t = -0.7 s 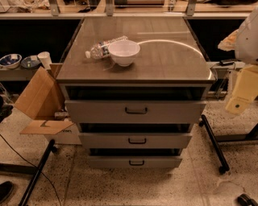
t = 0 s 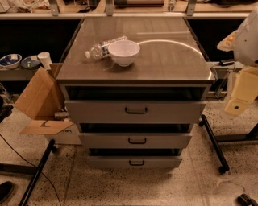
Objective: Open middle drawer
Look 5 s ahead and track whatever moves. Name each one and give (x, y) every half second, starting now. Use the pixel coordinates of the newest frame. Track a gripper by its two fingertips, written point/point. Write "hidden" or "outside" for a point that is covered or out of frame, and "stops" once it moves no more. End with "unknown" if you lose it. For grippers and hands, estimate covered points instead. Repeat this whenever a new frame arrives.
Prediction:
robot gripper: (218, 47)/(229, 116) (210, 58)/(221, 125) (200, 72)/(210, 138) (189, 94)/(199, 154) (178, 110)/(186, 165) (172, 120)/(176, 171) (169, 122)/(172, 173) (166, 122)/(171, 172) (162, 125)/(169, 172) (159, 129)/(166, 173) (157, 132)/(163, 174)

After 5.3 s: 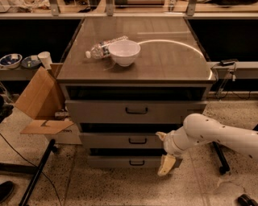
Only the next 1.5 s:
robot gripper: (156, 133)/(160, 175) (154, 134)/(157, 173) (154, 133)/(154, 171) (154, 132)/(153, 169)

